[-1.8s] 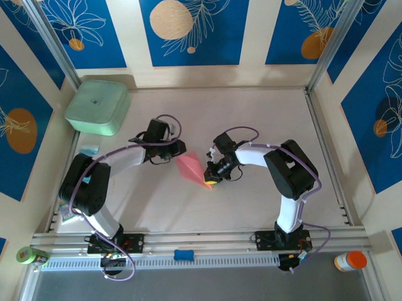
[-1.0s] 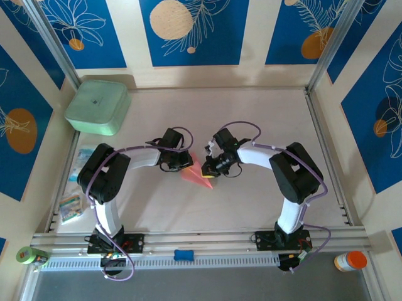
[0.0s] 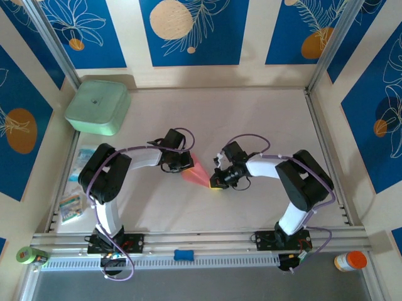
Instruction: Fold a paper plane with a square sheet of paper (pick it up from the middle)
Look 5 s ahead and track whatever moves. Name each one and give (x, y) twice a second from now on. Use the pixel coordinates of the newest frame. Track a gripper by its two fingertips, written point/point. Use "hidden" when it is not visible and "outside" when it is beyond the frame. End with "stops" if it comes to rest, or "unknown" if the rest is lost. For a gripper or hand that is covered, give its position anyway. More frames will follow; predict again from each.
pink folded paper: (192, 169) (193, 168) (193, 168) (192, 168) (191, 153) (192, 149) (192, 148) (188, 146) (170, 144) (165, 147) (169, 151)
robot's left gripper: (190, 167)/(191, 166) (189, 158)/(195, 155) (175, 167)/(184, 160) (174, 164)/(183, 156) (188, 151)/(194, 143) (196, 146)/(199, 141) (196, 144)/(198, 143) (194, 143)/(194, 142) (174, 138)/(174, 138) (171, 146)/(171, 146) (175, 154)/(177, 156)
robot's right gripper: (212, 187)/(212, 187) (213, 170)/(216, 170) (199, 163)/(204, 164) (198, 163)/(198, 163) (198, 144)/(198, 144) (200, 144)/(200, 144) (201, 143)/(202, 144) (213, 136)/(218, 141) (230, 138)/(239, 141) (236, 143)/(245, 147) (236, 145)/(246, 149)

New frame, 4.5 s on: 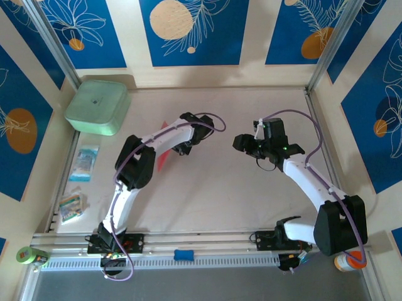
pink folded paper: (165, 147) (169, 151) (172, 156) (175, 161) (175, 159) (177, 158) (189, 162) (198, 165) stops
robot's left gripper: (171, 146)/(171, 146) (174, 154)/(177, 156) (185, 158)/(192, 161) (189, 164)/(198, 165) (177, 163)/(185, 161) (174, 163)/(182, 162) (180, 162)/(186, 161) (195, 171)/(200, 171) (196, 171)/(199, 171) (189, 171)/(193, 170) (188, 172)/(190, 171)
robot's right gripper: (236, 143)/(245, 147) (236, 145)/(246, 149) (239, 146)/(248, 151) (236, 150)/(245, 156) (228, 151)/(237, 156) (224, 152)/(234, 157) (222, 153)/(230, 158) (216, 161)/(222, 165) (208, 167)/(209, 168) (208, 170)/(209, 170) (215, 161)/(220, 166)

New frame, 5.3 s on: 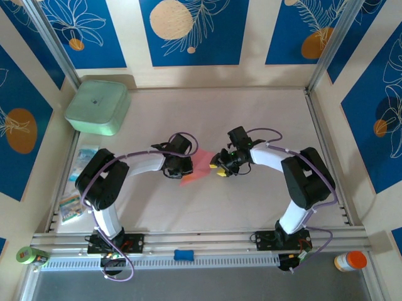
pink folded paper: (198, 165) (198, 165) (198, 165) (198, 165) (198, 165) (206, 161) (215, 162) (216, 163) stops
robot's left gripper: (188, 173)/(189, 172) (188, 173)/(190, 172) (188, 174)/(190, 173) (188, 174)/(190, 173) (188, 174)/(190, 173) (190, 166)/(197, 165) (204, 165)/(212, 171) (211, 171)/(216, 181) (212, 170)/(214, 175) (212, 174)/(213, 175) (212, 176)/(212, 176)
robot's right gripper: (212, 167)/(218, 172) (207, 170)/(212, 174) (204, 169)/(208, 172) (204, 169)/(206, 171) (205, 168)/(206, 169) (214, 165)/(214, 165) (223, 163)/(223, 163) (224, 165)/(224, 165) (224, 165)/(224, 165) (222, 164)/(227, 169) (226, 162)/(232, 170)

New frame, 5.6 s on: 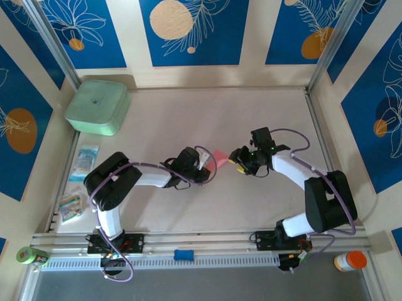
robot's left gripper: (208, 173)/(209, 173) (207, 173)/(208, 173) (207, 173)/(209, 173) (205, 172)/(210, 173) (204, 173)/(209, 174) (201, 171)/(209, 173) (199, 174)/(205, 175) (200, 174)/(204, 175) stops
robot's right gripper: (231, 161)/(238, 167) (216, 164)/(223, 168) (213, 164)/(220, 168) (213, 164)/(220, 168) (213, 164)/(220, 168) (213, 164)/(220, 168) (213, 164)/(220, 168) (213, 164)/(220, 168) (212, 163)/(220, 168) (214, 156)/(223, 160) (212, 164)/(221, 168)

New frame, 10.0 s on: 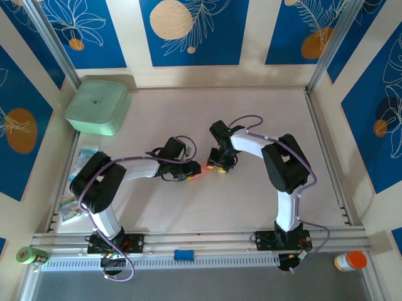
robot's left gripper: (195, 175)/(200, 173) (198, 166)/(201, 165) (201, 171)/(204, 170) (203, 172)/(205, 171) (201, 173)/(203, 172) (200, 174)/(201, 174) (198, 175)/(200, 175) (198, 175)/(199, 175) (198, 175)/(200, 175) (199, 175)/(201, 174) (202, 172)/(204, 171)
robot's right gripper: (213, 169)/(221, 172) (213, 170)/(221, 172) (213, 170)/(221, 172) (213, 170)/(221, 172) (213, 170)/(221, 172) (213, 170)/(221, 172) (213, 167)/(221, 170) (214, 164)/(217, 165) (208, 169)/(208, 169) stops

